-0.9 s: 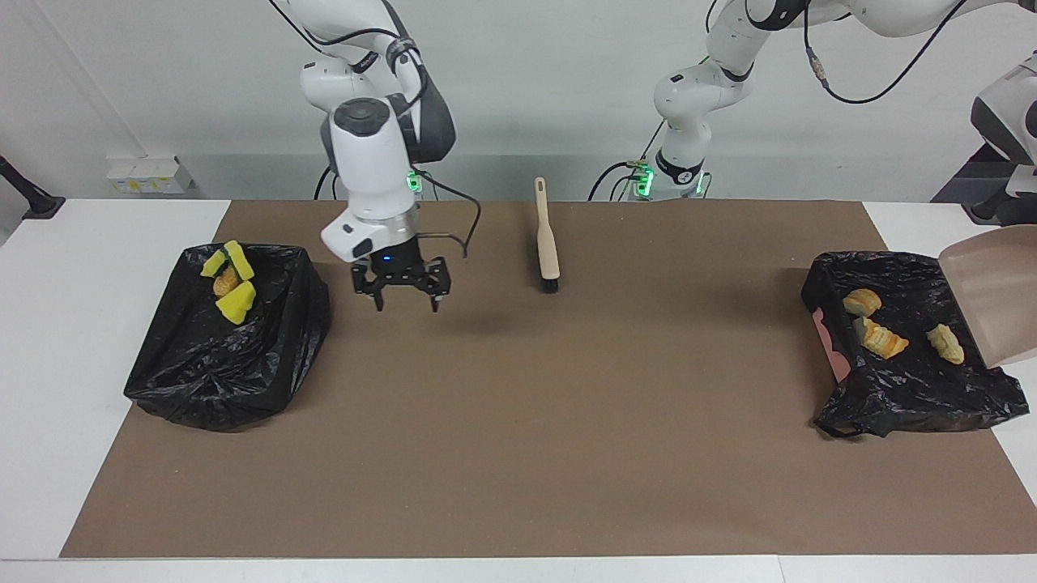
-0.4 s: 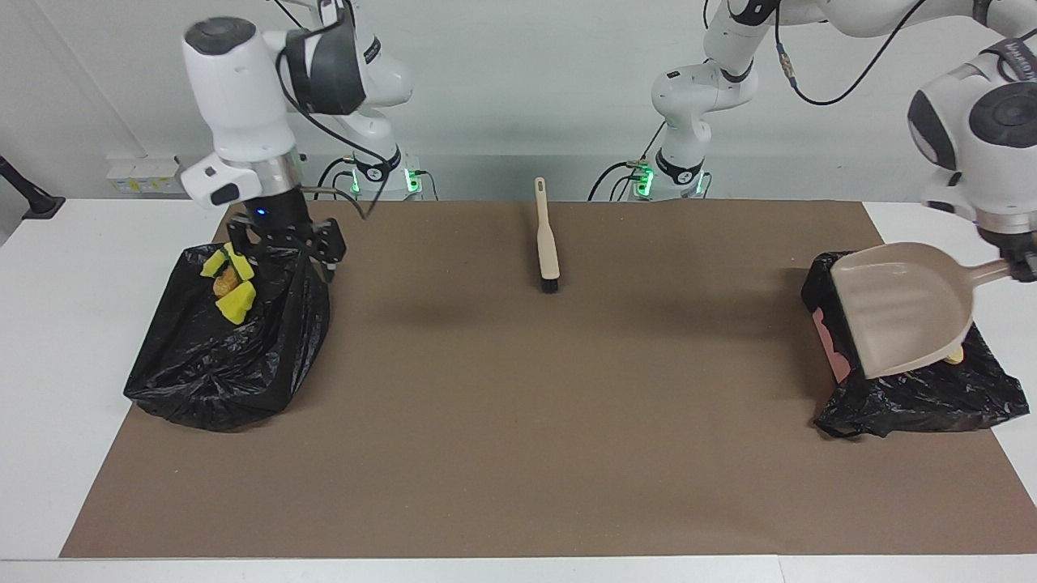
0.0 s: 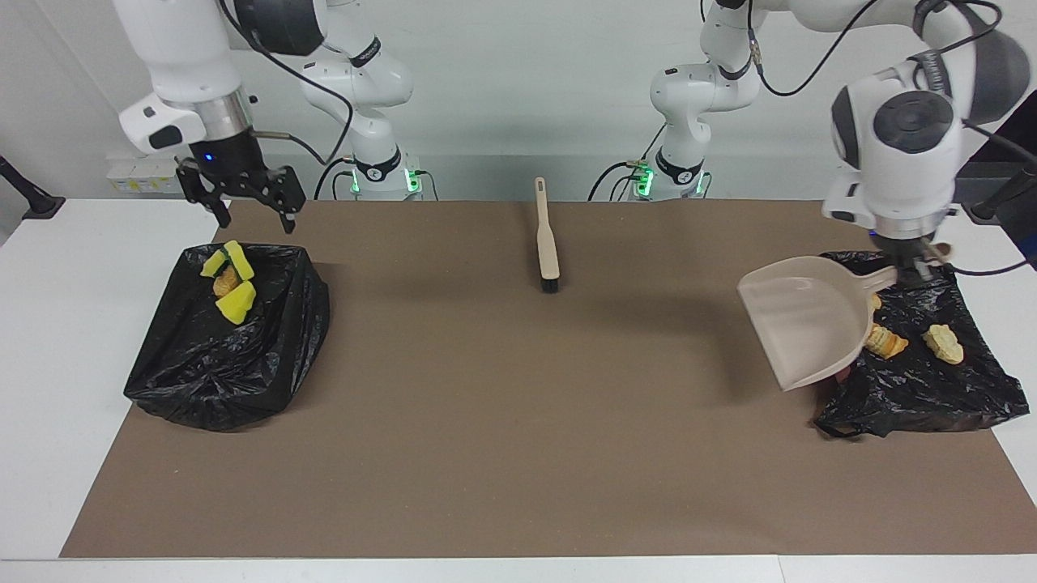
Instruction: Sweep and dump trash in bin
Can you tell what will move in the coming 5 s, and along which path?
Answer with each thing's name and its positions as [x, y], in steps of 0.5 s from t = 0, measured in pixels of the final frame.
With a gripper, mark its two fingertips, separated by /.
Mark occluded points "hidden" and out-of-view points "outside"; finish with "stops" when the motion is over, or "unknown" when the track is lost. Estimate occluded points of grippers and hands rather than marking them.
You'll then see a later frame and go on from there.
beige dustpan: [810, 317] [705, 333] [628, 340] [588, 346] [566, 356] [551, 363] stops
robot's left gripper: [899, 267]/[909, 282] [766, 275]/[778, 286] [655, 274]/[669, 283] [579, 278]/[594, 282] [550, 293]/[565, 294] [537, 300]/[560, 301] [579, 323]/[624, 319] [668, 349]/[715, 346] [709, 338]/[759, 339] [729, 320]/[780, 321] [798, 259]/[852, 261]
robot's right gripper: [229, 226]/[289, 231] [203, 185]/[262, 192] [210, 192]/[268, 199] [217, 193]/[275, 199] [218, 193]/[276, 199] [218, 193]/[276, 199] [218, 193]/[276, 199] [218, 193]/[276, 199] [218, 193]/[276, 199] [220, 194]/[278, 199] [244, 192]/[302, 197]

